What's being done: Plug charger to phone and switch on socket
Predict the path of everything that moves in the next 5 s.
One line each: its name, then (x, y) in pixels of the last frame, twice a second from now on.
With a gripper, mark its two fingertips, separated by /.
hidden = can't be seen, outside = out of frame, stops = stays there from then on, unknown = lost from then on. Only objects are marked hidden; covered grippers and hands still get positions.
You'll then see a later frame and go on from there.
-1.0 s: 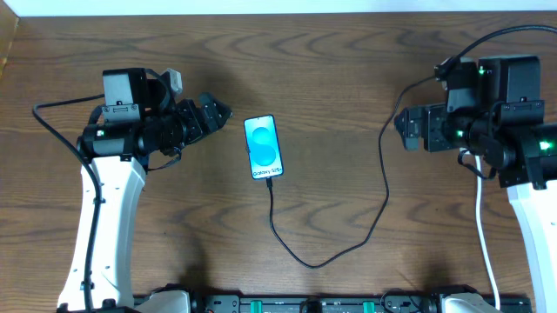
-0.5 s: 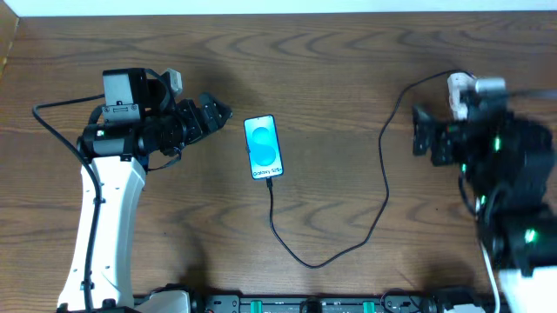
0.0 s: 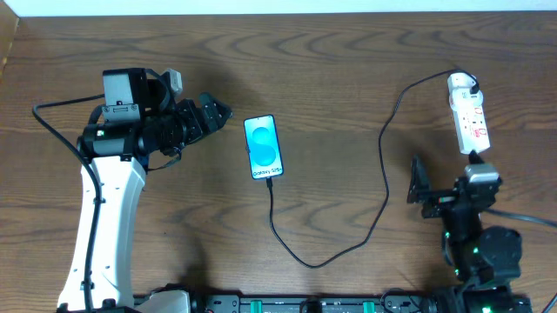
left gripper: (184, 101)/(231, 111) (184, 101)/(231, 111) (184, 101)/(231, 111) (181, 100)/(228, 110) (173, 97)/(221, 107) (162, 97)/(213, 106) (156, 124)/(209, 131) (161, 156)/(213, 161) (159, 163)/(211, 166) (157, 169)/(209, 171) (157, 172)/(208, 173)
right gripper: (415, 156)/(473, 150) (409, 170)/(463, 165) (406, 173)/(460, 170) stops

